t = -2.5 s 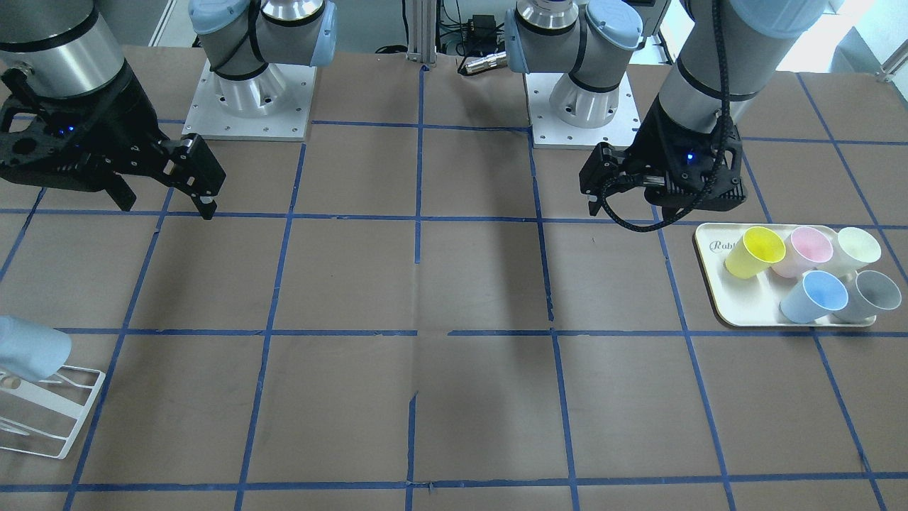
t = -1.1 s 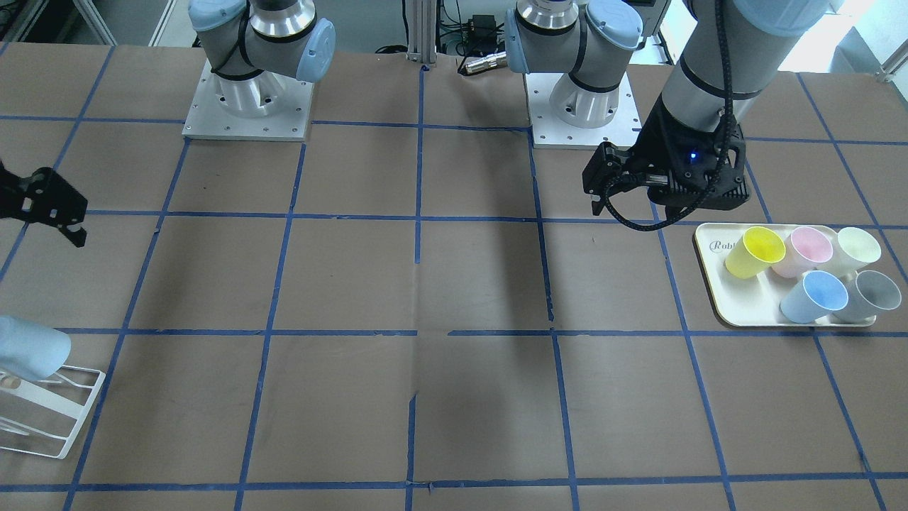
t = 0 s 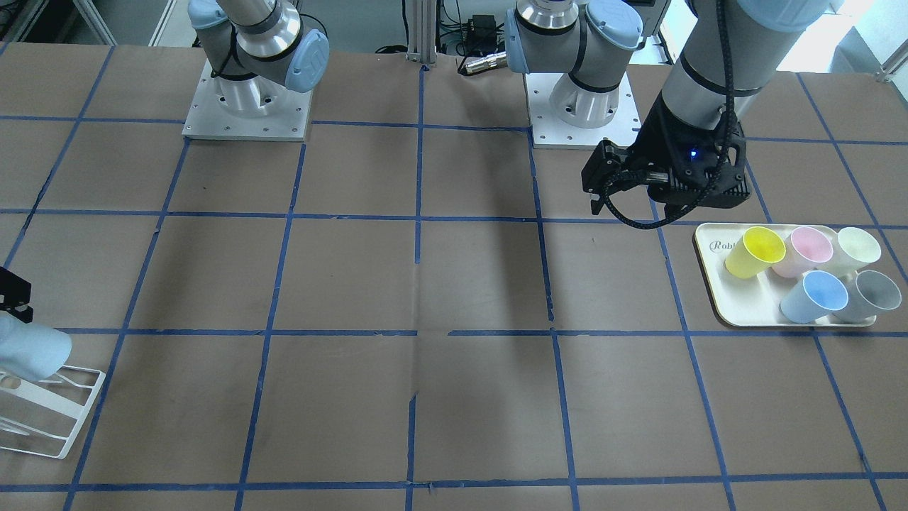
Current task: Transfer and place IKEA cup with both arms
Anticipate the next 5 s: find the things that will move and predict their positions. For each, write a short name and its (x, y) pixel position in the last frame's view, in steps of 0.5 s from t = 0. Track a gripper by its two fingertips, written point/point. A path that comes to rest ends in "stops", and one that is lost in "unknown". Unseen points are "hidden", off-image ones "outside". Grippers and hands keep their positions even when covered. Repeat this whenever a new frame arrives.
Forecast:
light blue cup: (28, 348) (28, 349) (28, 350) (28, 350) (28, 352) (25, 347) (13, 313) (20, 276) (100, 230) (180, 187) (256, 153)
robot's left gripper: (663, 216)/(596, 210) (663, 217)/(596, 212) (664, 217)/(597, 212) (664, 217)/(597, 212) (665, 215)/(598, 210) (673, 206)/(604, 201) (669, 207)/(600, 202) (670, 212)/(602, 207) (652, 215)/(586, 208) (609, 216)/(548, 196) (542, 184)/(502, 142)
robot's right gripper: (27, 315)/outside (30, 326)/outside (39, 332)/outside (44, 335)/outside (43, 339)/outside (36, 340)/outside (13, 329)/outside outside (48, 202)/(2, 227) (192, 157)/(168, 204) (321, 101)/(306, 163)

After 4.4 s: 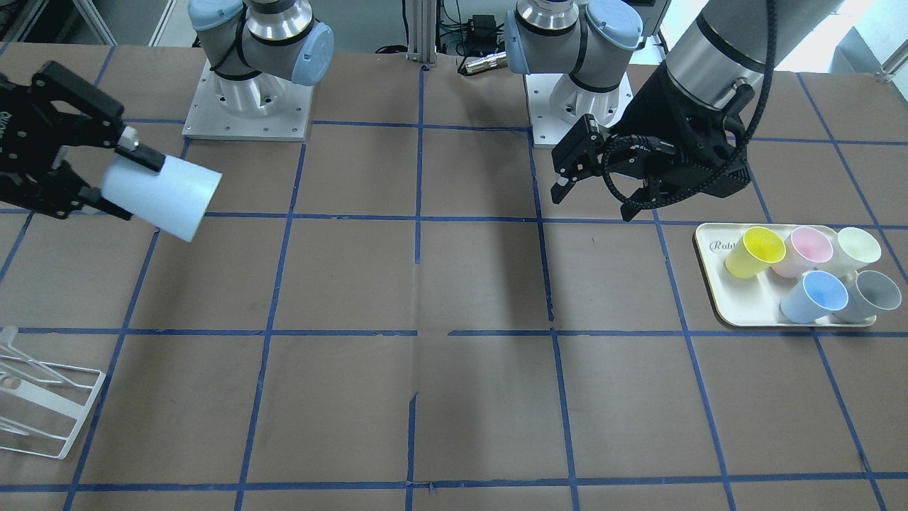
light blue cup: (163, 194) (240, 160) (316, 126) (393, 92) (405, 80) (410, 70) (415, 61) (429, 66) (459, 103) (516, 197) (587, 239)
robot's left gripper: (620, 216)/(557, 200) (556, 195)/(509, 159) (516, 142)/(504, 81) (476, 94)/(493, 26) (429, 64)/outside (416, 60)/outside (404, 34)/(405, 1) (409, 18)/(410, 12) (445, 78)/(445, 75) (496, 198)/(495, 197) (557, 252)/(555, 252)
robot's right gripper: (158, 168)/(131, 211) (301, 111)/(285, 172) (373, 71)/(361, 139) (390, 52)/(380, 125) (415, 35)/(405, 110) (417, 31)/(406, 109) (407, 22)/(395, 110) (359, 31)/(345, 129) (320, 75)/(287, 145) (248, 163)/(187, 179) (251, 213)/(181, 204)

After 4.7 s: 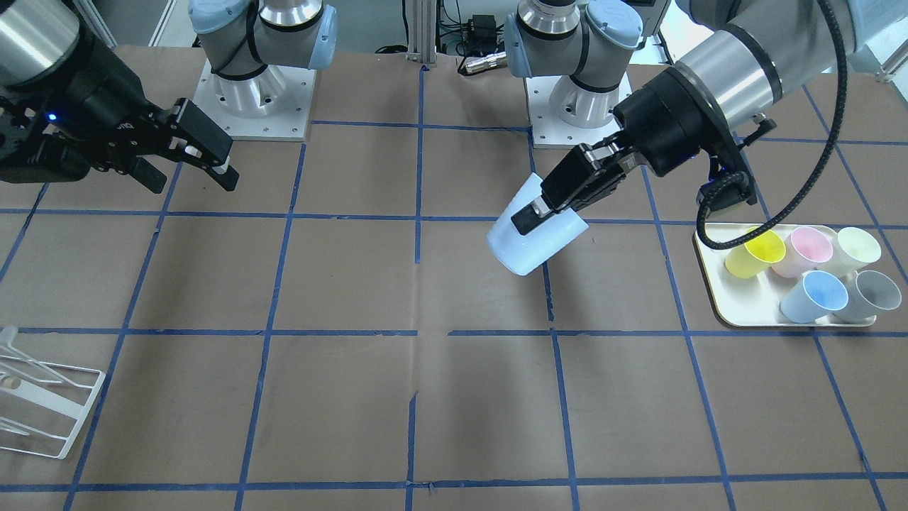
light blue cup: (536, 230) (615, 243) (693, 257) (749, 275) (769, 291) (774, 293) (774, 294) (763, 293) stops
robot's left gripper: (515, 225)/(514, 225) (583, 254)/(581, 254) (682, 252)/(679, 252) (728, 260)/(725, 259) (753, 277)/(750, 277) (765, 283)/(762, 283) (758, 285)/(756, 285) (758, 287)/(743, 284) (779, 282)/(735, 272) (798, 284)/(745, 277) (741, 258)/(677, 252)
robot's right gripper: (235, 182)/(170, 185) (261, 218)/(190, 208) (260, 217)/(188, 206) (262, 204)/(191, 194) stops

